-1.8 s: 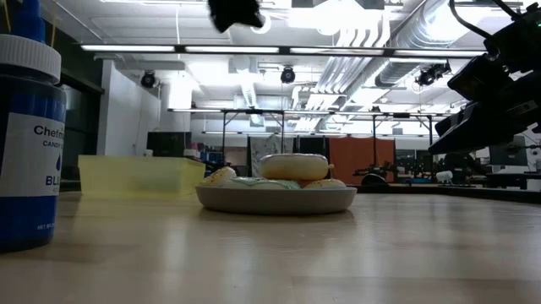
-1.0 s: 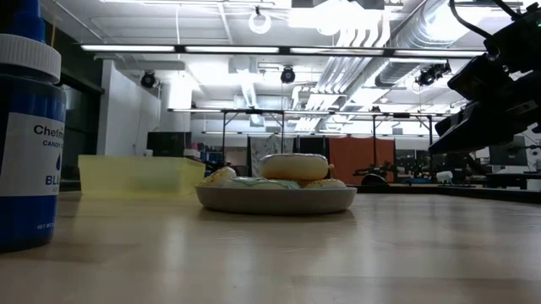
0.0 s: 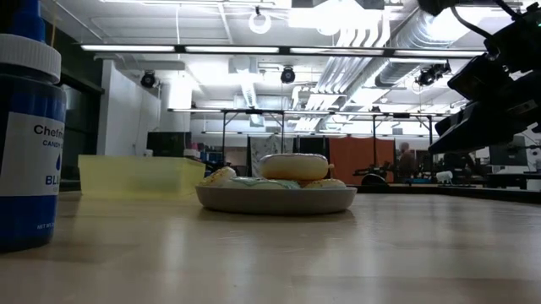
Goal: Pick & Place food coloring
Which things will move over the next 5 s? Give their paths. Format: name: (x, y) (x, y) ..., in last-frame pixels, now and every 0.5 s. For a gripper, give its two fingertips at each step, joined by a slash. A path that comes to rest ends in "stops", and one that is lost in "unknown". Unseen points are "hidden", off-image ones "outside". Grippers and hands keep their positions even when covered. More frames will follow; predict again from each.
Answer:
dark green food coloring bottle: hidden hidden hidden hidden hidden hidden hidden hidden (489, 89) (373, 43) (277, 48)
robot's left gripper: outside outside outside outside outside outside outside outside (532, 20)/outside (373, 23)/(377, 14) (292, 34)/(297, 30)

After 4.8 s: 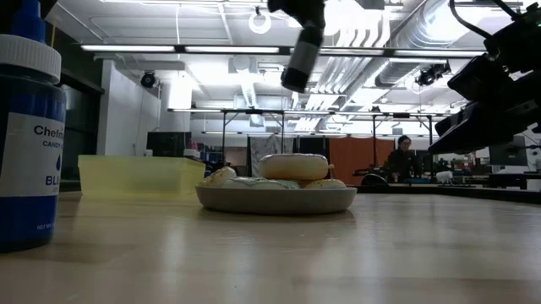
dark green food coloring bottle: (305, 49) (234, 46) (206, 83) (179, 121) (167, 146) (167, 163) (169, 164) (170, 165) (174, 166) stops
robot's left gripper: (320, 33)/(324, 27) (250, 34)/(253, 31) (192, 72)/(197, 70) (162, 106)/(169, 105) (172, 131)/(178, 130) (172, 147)/(178, 147) (177, 152)/(185, 151) (177, 152)/(185, 152) (178, 149)/(192, 149) (182, 108)/(199, 111) (188, 43)/(201, 41)

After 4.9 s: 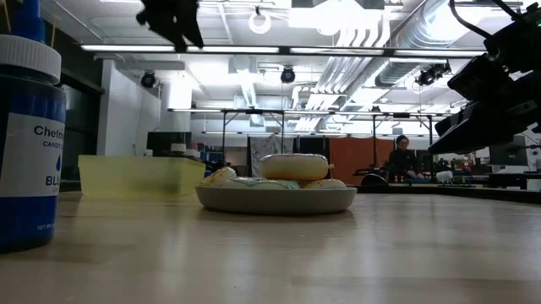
blue food coloring bottle: (25, 138) (25, 138) (25, 138) (25, 138) (25, 138) (25, 138) (25, 138) (25, 138) (21, 137) (25, 138) (65, 142)
robot's left gripper: (188, 52)/(203, 52) (196, 19)/outside outside outside outside (107, 50)/outside (102, 96)/outside (86, 88)/outside (49, 101)/outside (68, 103)/outside (81, 98)/(43, 84)

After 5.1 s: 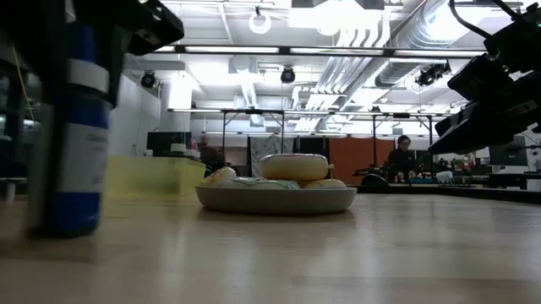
blue food coloring bottle: (74, 143) (171, 25) (228, 16) (229, 36) (179, 59) (142, 103) (136, 147) (145, 165) (148, 166) stops
robot's left gripper: (98, 99)/(66, 89) (181, 6)/outside outside (235, 27)/(237, 23) (195, 38)/(197, 36) (144, 91)/(148, 89) (138, 135)/(142, 134) (148, 150)/(152, 150) (150, 155)/(155, 155) stops

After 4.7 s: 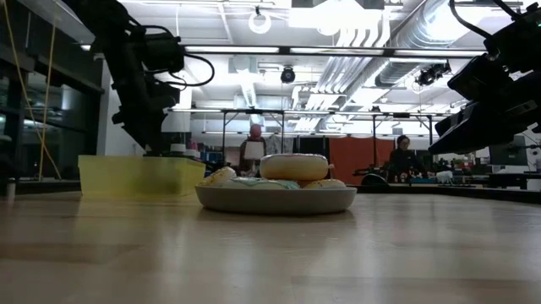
robot's left gripper: (152, 155)/(158, 154) (151, 155)/(159, 154) (158, 135)/(169, 135) (189, 66)/(196, 54) (169, 60)/(169, 52) (142, 57)/(142, 57) (122, 33)/(122, 33) outside outside (141, 41)/(141, 41) (145, 81)/(145, 81)

